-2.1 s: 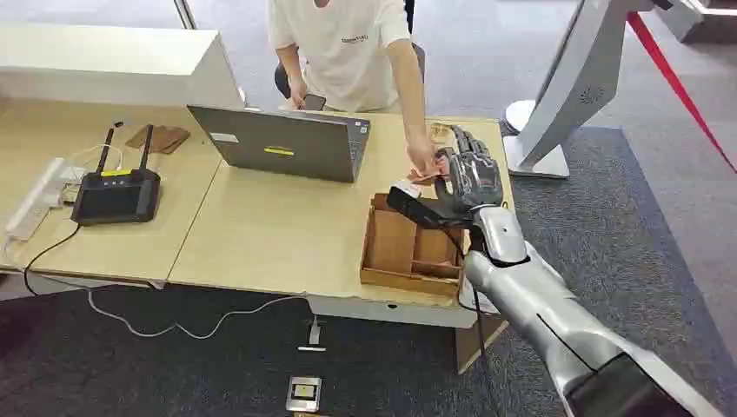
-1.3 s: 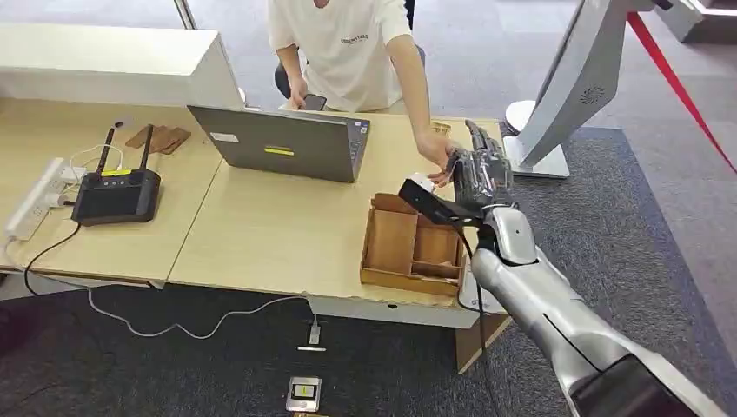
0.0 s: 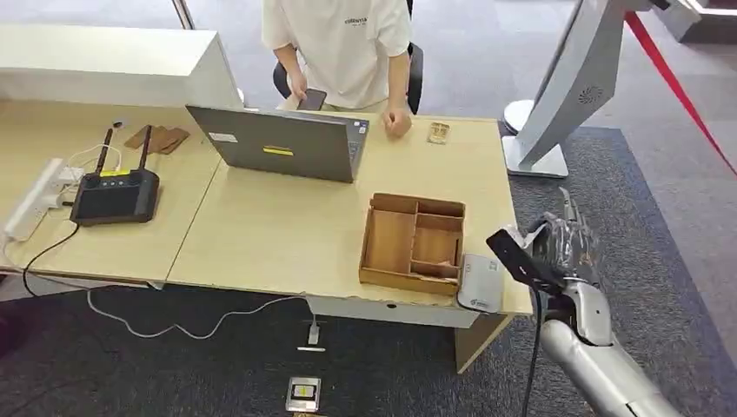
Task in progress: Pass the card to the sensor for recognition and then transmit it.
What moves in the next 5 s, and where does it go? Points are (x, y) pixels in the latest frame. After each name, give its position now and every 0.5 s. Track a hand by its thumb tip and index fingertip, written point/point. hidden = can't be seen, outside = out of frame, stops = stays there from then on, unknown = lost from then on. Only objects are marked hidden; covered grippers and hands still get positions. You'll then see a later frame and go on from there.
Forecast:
small white card: (531, 238) hidden hidden hidden hidden hidden hidden (432, 170) (396, 168) hidden hidden
right robot hand: (536, 240)/(529, 230) (521, 267)/(512, 260) (503, 286)/(497, 276) (497, 289)/(494, 277) (505, 274)/(502, 263) (522, 239)/(515, 232) (510, 208)/(502, 202) (438, 166)/(430, 157) (398, 168)/(395, 149) (404, 181)/(401, 153) (425, 218)/(423, 174)
human hand on the right: (386, 121)/(391, 131) (386, 121)/(391, 131) (386, 121)/(391, 132) (386, 121)/(391, 132) (386, 121)/(391, 132) (394, 123)/(397, 134) (428, 132)/(425, 143) (417, 140)/(432, 154) (391, 136)/(401, 143) (393, 131)/(404, 132) (394, 126)/(404, 129)

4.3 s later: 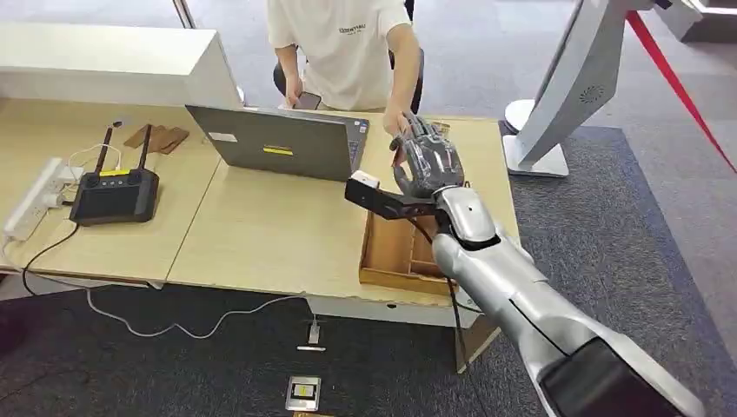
right robot hand: (396, 167)/(393, 144) (417, 203)/(415, 165) (438, 239)/(436, 187) (458, 275)/(458, 208) (419, 291)/(434, 222) (418, 311)/(426, 245) (418, 314)/(421, 251) (428, 302)/(436, 241) (437, 297)/(448, 238) (434, 299)/(444, 239) (424, 301)/(433, 241)

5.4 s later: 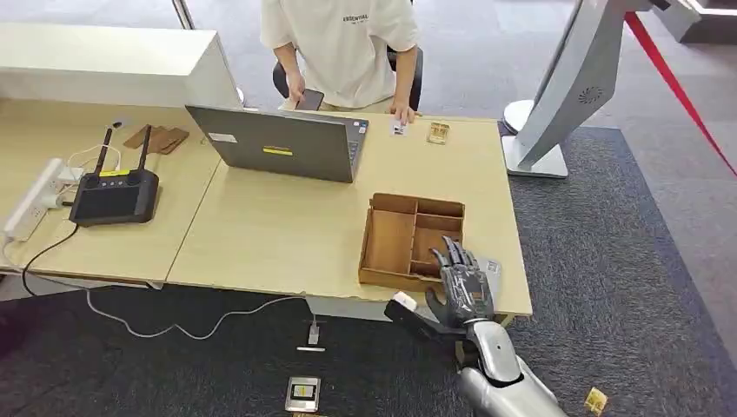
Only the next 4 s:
tan paper card: (438, 267) (433, 276) (432, 271) (446, 212) (454, 161) (443, 143) (441, 140) (439, 137) (438, 135)
right robot hand: (428, 290)/(432, 250) (436, 280)/(430, 270) (439, 271)/(431, 263) (455, 216)/(447, 203) (465, 168)/(457, 153) (452, 149)/(448, 139) (459, 156)/(481, 129) (467, 164)/(514, 120) (473, 169)/(540, 113)
human hand on the right: (396, 119)/(403, 124) (396, 119)/(404, 124) (404, 106)/(408, 119) (427, 119)/(436, 136) (445, 131)/(458, 147) (440, 133)/(453, 134) (436, 133)/(448, 137) (431, 134)/(443, 140) (427, 135)/(439, 143)

